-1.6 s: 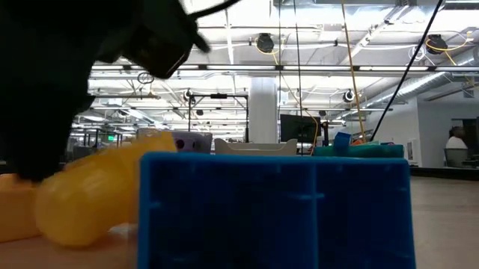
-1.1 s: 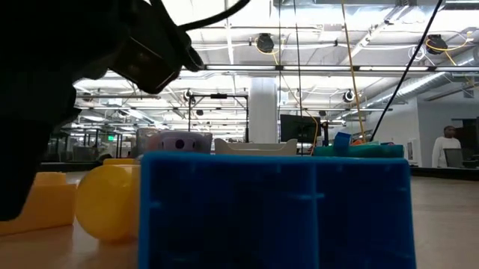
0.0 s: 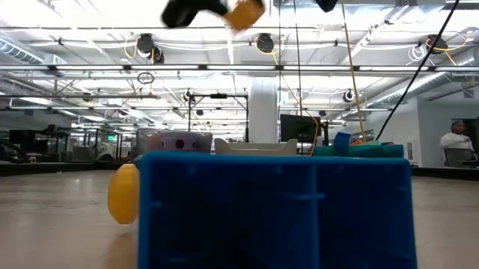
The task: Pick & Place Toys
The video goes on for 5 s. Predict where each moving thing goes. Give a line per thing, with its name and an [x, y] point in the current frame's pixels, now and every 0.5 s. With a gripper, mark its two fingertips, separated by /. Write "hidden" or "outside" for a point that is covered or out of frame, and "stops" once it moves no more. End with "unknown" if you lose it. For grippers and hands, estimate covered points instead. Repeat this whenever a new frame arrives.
robot's left gripper: [245, 35]/[260, 17] [274, 8]/outside outside outside outside outside outside outside outside outside outside

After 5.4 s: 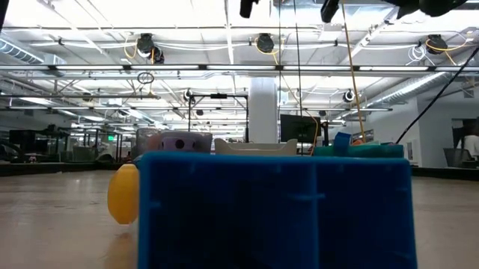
orange-yellow rectangular toy block: hidden [315, 2] [363, 96] [370, 122] [367, 131] [364, 140] stops
robot's right gripper: outside outside [353, 90]/[358, 94] [365, 120]/[372, 123] [353, 111]/[363, 116] [321, 39]/[322, 54] [320, 31]/[319, 47] [322, 22]/[319, 41] outside/[319, 22] outside outside

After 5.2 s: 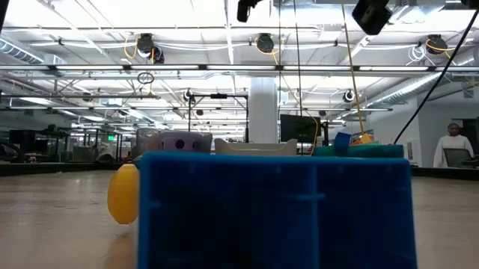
yellow rounded toy block: [145, 194] [145, 194] [145, 194] [145, 194] hidden [133, 190] hidden hidden hidden hidden hidden
large blue hollow toy block: [275, 220] [275, 220] [275, 220] [275, 220] [272, 228] [269, 233] stops
robot's right gripper: outside outside outside outside [202, 150]/[193, 166] [159, 143]/[165, 156] [165, 124]/[166, 125] outside/[155, 9] [143, 59]/[149, 98] [153, 155]/[161, 169] [163, 171]/[167, 175]

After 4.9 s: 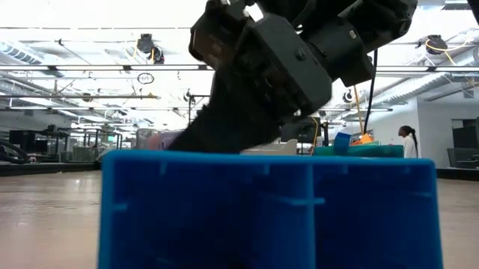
yellow rounded toy block: hidden hidden [222, 83] [322, 113] [358, 133] [358, 139] stops
robot's right gripper: [156, 160]/[161, 167] [163, 170]/[165, 172] [219, 74]/[221, 80] [324, 113]/[328, 114] [353, 136]/[359, 136] [352, 137]/[361, 138] [326, 84]/[333, 97] outside/[324, 29] outside outside/[233, 32] [273, 158]/[238, 165]

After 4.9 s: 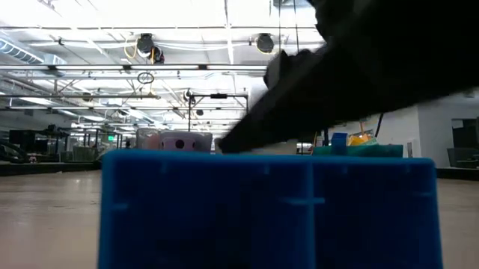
large blue hollow toy block: [269, 233] [311, 211] [337, 179] [337, 179] [338, 178] [346, 172] [344, 116] [343, 101] [342, 118] [342, 134] [342, 137]
robot's right gripper: [250, 107]/[221, 135] [348, 239]/[308, 213] [312, 112]/[302, 119] [326, 120]/[306, 136] [324, 182]/[307, 187] [331, 189]/[315, 188] [330, 109]/[325, 114] [341, 110]/[349, 113] [336, 131]/[346, 133] [333, 129]/[347, 131] [323, 62]/[330, 75]

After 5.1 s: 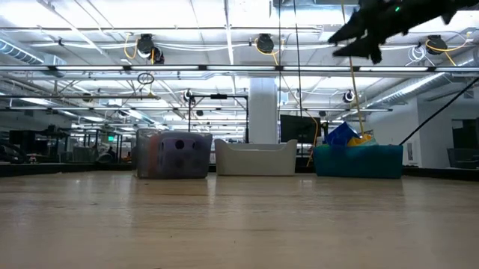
robot's left gripper: outside outside outside [111, 5]/[110, 2] [120, 40]/[120, 40] [126, 49]/[126, 49] [129, 64]/[128, 61] stops
robot's right gripper: [326, 46]/[331, 58] [361, 3]/[361, 8] [382, 16]/[382, 16] [366, 51]/[366, 51] [361, 80]/[361, 80] [359, 87]/[359, 87] [359, 96]/[359, 96] stops

